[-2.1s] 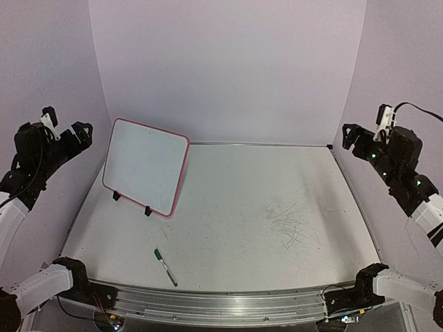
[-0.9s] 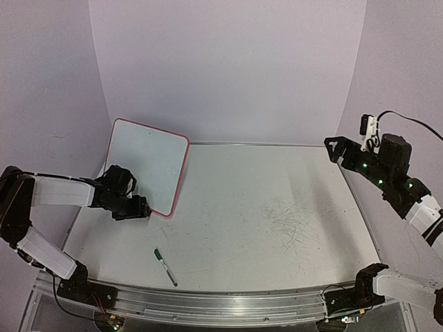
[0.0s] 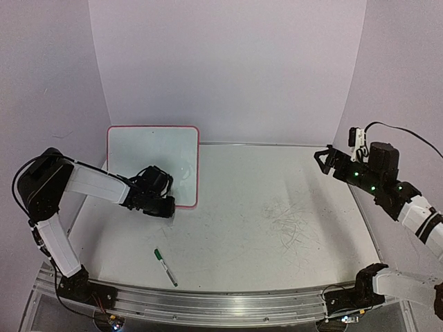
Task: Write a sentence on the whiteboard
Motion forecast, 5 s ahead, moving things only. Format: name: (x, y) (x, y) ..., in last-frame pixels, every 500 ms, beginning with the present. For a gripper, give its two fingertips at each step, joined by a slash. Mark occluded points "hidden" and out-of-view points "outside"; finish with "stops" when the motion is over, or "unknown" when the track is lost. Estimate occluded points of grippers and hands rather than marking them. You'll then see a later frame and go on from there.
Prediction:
red-framed whiteboard: (153, 166) (175, 164) (190, 165) (190, 165) (190, 165) (191, 166) (200, 171) (219, 184) (237, 191) (241, 192) (243, 192)
robot's left gripper: (170, 211)/(174, 211) (201, 212)/(205, 212) (179, 195)/(198, 196) (137, 172)/(158, 169) (126, 172)/(147, 169) (124, 172)/(145, 170) (126, 173)/(148, 172) (133, 166)/(156, 164) (135, 163)/(157, 161) (144, 177)/(165, 175) (162, 203)/(177, 202)
robot's right gripper: (316, 154)/(335, 163) (276, 182)/(296, 187) (219, 195)/(240, 199) (198, 211)/(211, 213) (198, 210)/(210, 212) (205, 209)/(209, 210) (218, 214)/(221, 213) (258, 229)/(261, 227) (273, 232)/(276, 231) (270, 228)/(284, 225) (272, 212)/(298, 211)

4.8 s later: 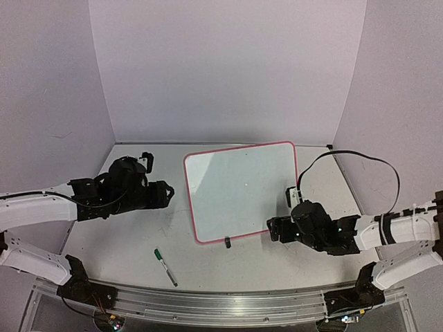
white marker pen: (166, 269) (166, 269) (166, 269) (166, 269) (166, 269) (166, 269) (166, 269) (166, 269) (157, 270) (166, 225) (182, 190)
green marker cap: (158, 255) (158, 255) (158, 255) (158, 255) (158, 255) (158, 255) (158, 255) (158, 255) (156, 255) (163, 204) (177, 168)
robot's left gripper: (157, 193)/(172, 192) (175, 206)/(190, 206) (176, 206)/(192, 206) (173, 212)/(192, 211) (172, 213)/(194, 213) (153, 220)/(176, 219) (144, 249)/(161, 247) (153, 256)/(163, 255) (155, 255)/(159, 255) (157, 219)/(160, 219) (182, 159)/(184, 158)
robot's right gripper: (268, 222)/(291, 219) (280, 200)/(306, 201) (277, 200)/(303, 200) (275, 200)/(301, 200) (276, 198)/(302, 199) (262, 206)/(288, 203) (253, 202)/(280, 197) (263, 188)/(289, 184) (274, 181)/(302, 179) (268, 183)/(294, 178) (226, 192)/(245, 184)

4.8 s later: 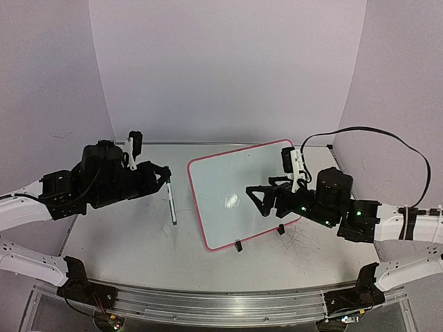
white marker pen: (171, 198) (199, 179) (214, 172) (223, 184) (232, 198) (235, 200) (236, 200) (237, 193) (241, 163) (244, 156) (245, 156)
green marker cap: (167, 174) (193, 157) (208, 149) (212, 165) (215, 183) (216, 184) (218, 185) (218, 180) (218, 155) (220, 150) (221, 150)
robot's left gripper: (166, 175)/(169, 174) (203, 159)/(205, 158) (205, 149)/(207, 148) (189, 155)/(204, 152) (211, 187)/(219, 188) (215, 189)/(222, 188) (219, 190)/(222, 190) (220, 188)/(221, 188) (222, 156)/(223, 155) (224, 153)/(225, 153) (225, 153)/(225, 152)
robot's right gripper: (247, 190)/(269, 181) (209, 178)/(221, 177) (207, 186)/(209, 185) (227, 194)/(229, 192) (234, 209)/(236, 206) (237, 212)/(238, 209) (238, 211)/(239, 209) (237, 215)/(248, 197) (251, 174)/(264, 171) (244, 157)/(246, 162) (240, 148)/(240, 153)

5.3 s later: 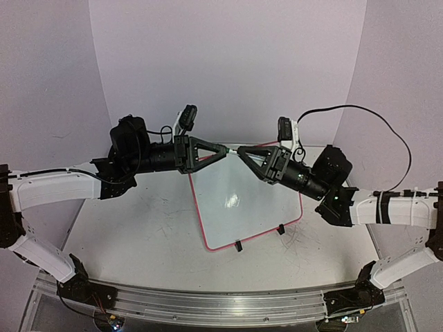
white marker pen: (245, 156) (245, 154) (246, 156) (246, 158) (246, 158) (246, 158) (263, 158) (289, 154) (303, 155) (306, 156) (307, 157)
green marker cap: (221, 149) (220, 148) (221, 150) (221, 151) (221, 151) (221, 151) (206, 146) (172, 145) (155, 181) hidden hidden
robot's left gripper: (225, 152)/(225, 151) (224, 151)/(225, 150) (225, 151)/(225, 150) (225, 155)/(225, 154) (226, 155)/(226, 154) (225, 155)/(225, 154) (225, 161)/(225, 160) (167, 132)/(168, 131) (156, 200)/(158, 199) (162, 219)/(164, 218) (161, 226)/(163, 226)
robot's right gripper: (239, 150)/(239, 153) (238, 150)/(237, 153) (239, 152)/(238, 153) (240, 154)/(240, 155) (242, 151)/(240, 153) (239, 156)/(237, 157) (244, 163)/(244, 164) (289, 155)/(289, 155) (301, 157)/(303, 157) (304, 156)/(305, 156) (306, 155)/(308, 155)

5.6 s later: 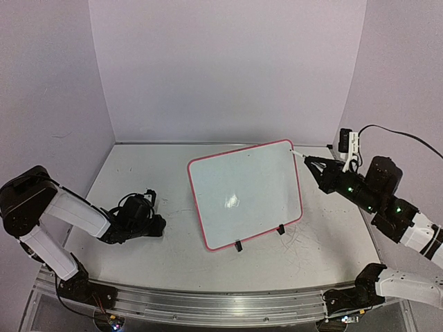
white marker pen: (309, 158) (310, 158) (312, 158) (304, 155) (279, 161) (246, 173) (233, 169) (231, 169) (227, 172) (224, 174) (221, 177)
robot's left gripper: (158, 222)/(164, 223) (153, 215)/(168, 215) (135, 196)/(157, 192) (135, 182)/(156, 176) (167, 185)/(180, 184) (186, 185)/(192, 185) (190, 185)/(193, 185) (193, 184)/(195, 184) stops
robot's right gripper: (307, 160)/(308, 160) (309, 160)/(310, 160) (313, 159)/(315, 159) (307, 153)/(309, 153) (264, 167)/(265, 166) (239, 175)/(241, 173) (227, 171)/(228, 169) (224, 172)/(226, 170) (224, 172)/(225, 170) (221, 171)/(223, 169) (215, 180)/(216, 178)

